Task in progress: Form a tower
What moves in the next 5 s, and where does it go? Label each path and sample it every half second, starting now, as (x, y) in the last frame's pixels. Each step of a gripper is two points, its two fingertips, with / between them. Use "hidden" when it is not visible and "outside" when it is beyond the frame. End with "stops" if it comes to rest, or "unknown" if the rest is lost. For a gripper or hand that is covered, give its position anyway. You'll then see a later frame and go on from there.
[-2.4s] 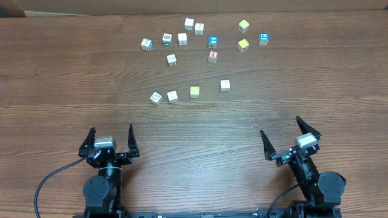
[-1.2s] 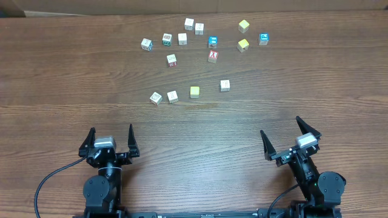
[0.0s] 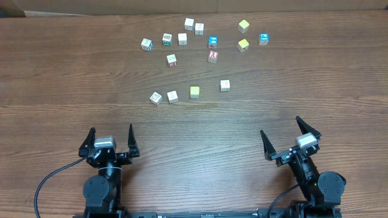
robot's left gripper: (95, 129)/(128, 126) (95, 129)/(128, 126) (95, 129)/(128, 126) (94, 128)/(128, 125) (96, 124)/(130, 124) (91, 105)/(130, 109) (119, 62)/(152, 65) (142, 74)/(143, 74) (138, 84)/(151, 83) (140, 84)/(159, 83) (142, 84)/(162, 80)

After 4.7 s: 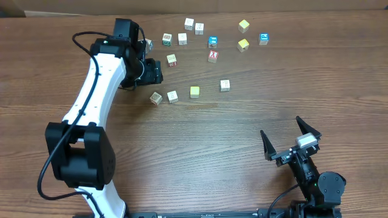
white block with red side: (156, 99) (156, 99) (156, 99) (156, 99) (156, 99) hidden hidden (154, 99) (160, 105) (170, 113) hidden
white letter block: (172, 97) (172, 97) (172, 97) (172, 97) (172, 97) (172, 97) (172, 97) (172, 97) (172, 97) (172, 93) (171, 82)
robot's left gripper: (140, 81)/(161, 78) (142, 84)/(161, 80) (142, 90)/(158, 87) (145, 94)/(158, 93) (148, 100)/(159, 99) (146, 99)/(160, 99) (148, 98)/(158, 98) (149, 96)/(157, 96) (156, 105)/(161, 104) (170, 105)/(176, 105) (163, 87)/(168, 87)

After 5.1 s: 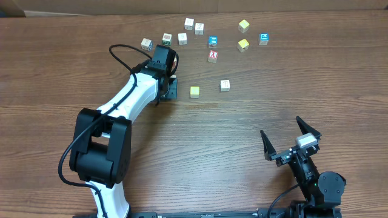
robot's left gripper: (161, 93)/(166, 93) (156, 110)/(161, 110) (163, 102)/(168, 102) (194, 110)/(199, 112) (199, 110)/(204, 110) (200, 114)/(205, 114) (205, 118)/(209, 118) (204, 119)/(209, 118) (205, 119)/(210, 119) (204, 121)/(213, 121) (201, 120)/(214, 120)

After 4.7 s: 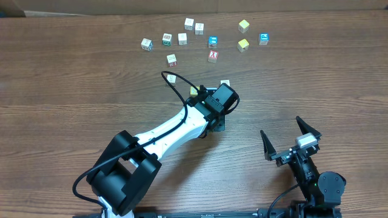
robot's left gripper: (204, 121)/(214, 121) (201, 119)/(213, 119) (201, 118)/(212, 118) (202, 119)/(212, 119) (207, 118)/(214, 118) (205, 116)/(219, 117) (193, 80)/(213, 80) (185, 83)/(202, 82) (189, 88)/(199, 88) stops

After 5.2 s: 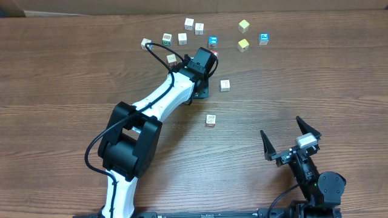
robot's left gripper: (189, 91)/(197, 91) (189, 92)/(199, 92) (188, 92)/(201, 92) (191, 91)/(198, 91) (190, 89)/(197, 89) (199, 95)/(206, 95) (206, 113)/(214, 113) (206, 114)/(214, 115) (206, 115)/(214, 115) (206, 115)/(214, 115) (201, 115)/(219, 115)

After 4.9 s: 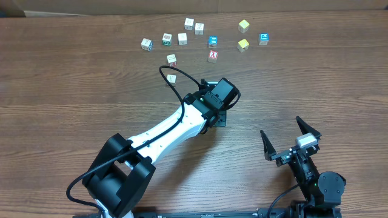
robot's left gripper: (202, 115)/(218, 115) (200, 117)/(218, 118) (203, 119)/(216, 120) (205, 119)/(215, 120) (204, 119)/(216, 120) (201, 116)/(222, 118) (196, 93)/(199, 93) (188, 106)/(189, 106) (194, 113)/(194, 113) (199, 116)/(199, 116) (202, 117)/(202, 117)

